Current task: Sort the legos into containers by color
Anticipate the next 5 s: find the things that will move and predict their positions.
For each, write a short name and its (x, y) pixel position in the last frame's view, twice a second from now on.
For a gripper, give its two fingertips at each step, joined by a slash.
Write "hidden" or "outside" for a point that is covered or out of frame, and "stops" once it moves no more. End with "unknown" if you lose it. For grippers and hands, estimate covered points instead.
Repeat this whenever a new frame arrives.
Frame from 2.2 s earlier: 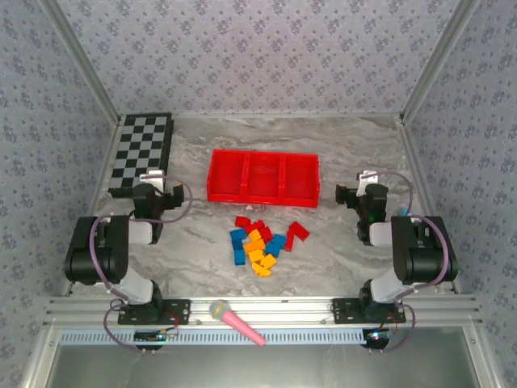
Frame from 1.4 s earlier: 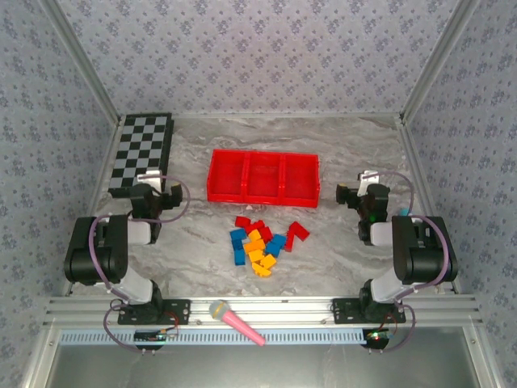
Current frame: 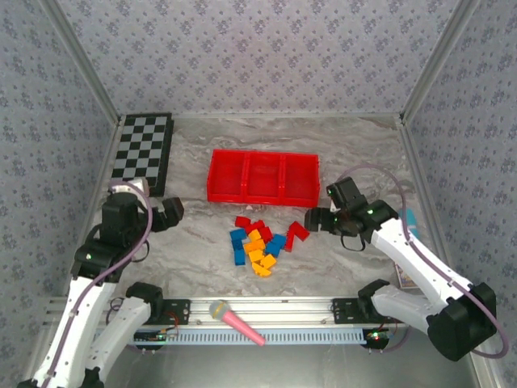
red lego brick: (299, 231) (299, 231) (299, 231) (300, 231) (302, 228) (304, 225) (309, 225) (319, 228) (320, 229) hidden hidden
robot's left gripper: (145, 210)/(175, 202) (145, 221)/(175, 212) (142, 221)/(172, 212) (142, 221)/(172, 212) (143, 221)/(173, 212) (144, 222)/(174, 213) (145, 222)/(175, 214) (145, 222)/(175, 214) (154, 223)/(183, 217) (161, 224)/(190, 220) (165, 225)/(194, 222)
robot's right gripper: (310, 222)/(336, 225) (308, 245)/(336, 244) (301, 241)/(325, 238) (300, 237)/(319, 234) (306, 234)/(321, 232) (299, 225)/(316, 221) (299, 225)/(312, 221) (312, 224)/(327, 224) (312, 229)/(326, 228) (307, 223)/(315, 222) (290, 175)/(297, 174)

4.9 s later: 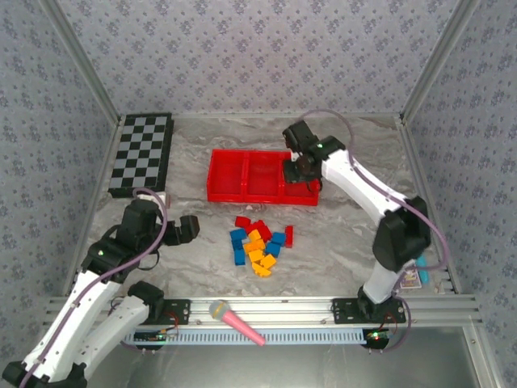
red lego brick: (288, 237) (288, 237) (288, 237) (288, 237) (288, 237) (289, 237) (289, 230) (288, 219) hidden hidden (291, 169)
robot's left gripper: (164, 225)/(193, 222) (165, 225)/(194, 222) (166, 226)/(196, 224) (171, 227)/(201, 227) (174, 228)/(205, 231) (174, 228)/(205, 231) (173, 228)/(204, 231) (177, 230)/(207, 234) (183, 232)/(213, 239) (192, 233)/(220, 240) (215, 235)/(243, 245)
robot's right gripper: (291, 177)/(299, 176) (290, 180)/(308, 178) (301, 185)/(322, 185) (291, 225)/(312, 228) (280, 220)/(299, 223) (283, 224)/(296, 225) (289, 228)/(294, 229) (290, 180)/(296, 181) (298, 161)/(303, 161) (291, 160)/(307, 159) (306, 177)/(331, 177)

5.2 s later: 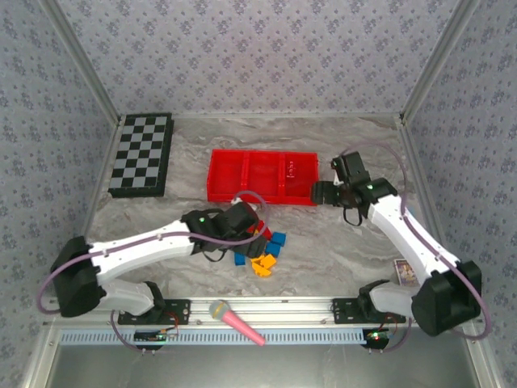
blue lego brick: (278, 238) hidden hidden (278, 238) (278, 238) (278, 238) (278, 238) hidden hidden hidden (256, 183)
robot's left gripper: (230, 233)/(257, 243) (265, 237)/(288, 245) (271, 238)/(293, 244) (268, 230)/(290, 233) (270, 223)/(292, 229) (272, 228)/(291, 235) (271, 231)/(288, 237) (275, 234)/(286, 237) (271, 200)/(284, 203) (255, 161)/(266, 162) (249, 164)/(269, 167)
robot's right gripper: (317, 194)/(343, 195) (328, 205)/(352, 211) (330, 207)/(354, 212) (332, 208)/(355, 214) (333, 208)/(356, 214) (336, 212)/(360, 218) (339, 213)/(363, 220) stops

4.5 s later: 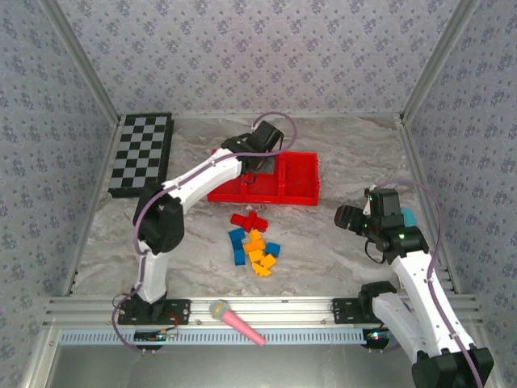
blue lego brick: (273, 249) (273, 249) (273, 249) (273, 249) (273, 249) (274, 250) (274, 251) (274, 251) (274, 251) (274, 250) (271, 224)
robot's left gripper: (255, 161)/(266, 163) (248, 164)/(269, 167) (243, 167)/(272, 174) (259, 228)/(285, 238) (264, 242)/(285, 247) (271, 241)/(289, 246) (268, 239)/(293, 247) (271, 240)/(289, 247) (268, 244)/(284, 250) (273, 243)/(281, 247) (265, 188)/(276, 190)

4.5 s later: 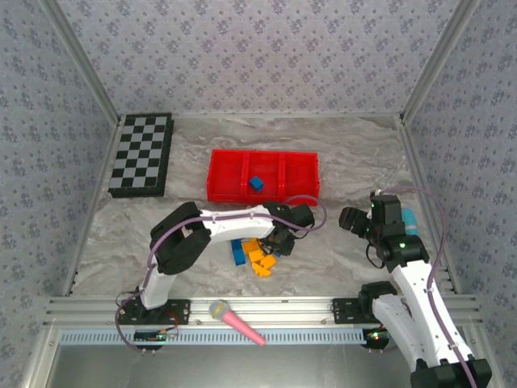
blue lego brick: (274, 250) (271, 224) (268, 197) (267, 175) stops
red lego brick: hidden hidden hidden (260, 225) (260, 225) hidden hidden hidden hidden hidden (265, 215)
robot's left gripper: (273, 244)/(281, 247) (265, 189)/(276, 191) (260, 160)/(271, 161) (253, 163)/(273, 165) (232, 169)/(261, 171) (244, 208)/(270, 215) (252, 221)/(278, 226) (256, 222)/(280, 225) (248, 216)/(272, 218) (263, 214)/(288, 218) (254, 206)/(283, 210)

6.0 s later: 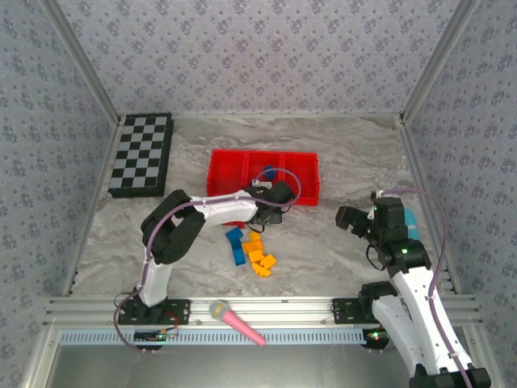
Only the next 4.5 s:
robot's left gripper: (254, 215)/(272, 214) (256, 214)/(266, 214) (271, 189)/(283, 190) (297, 160)/(308, 162) (293, 165)/(315, 169) (272, 165)/(302, 173) (237, 225)/(264, 231) (247, 231)/(266, 232) (253, 231)/(270, 231) (253, 223)/(276, 225)

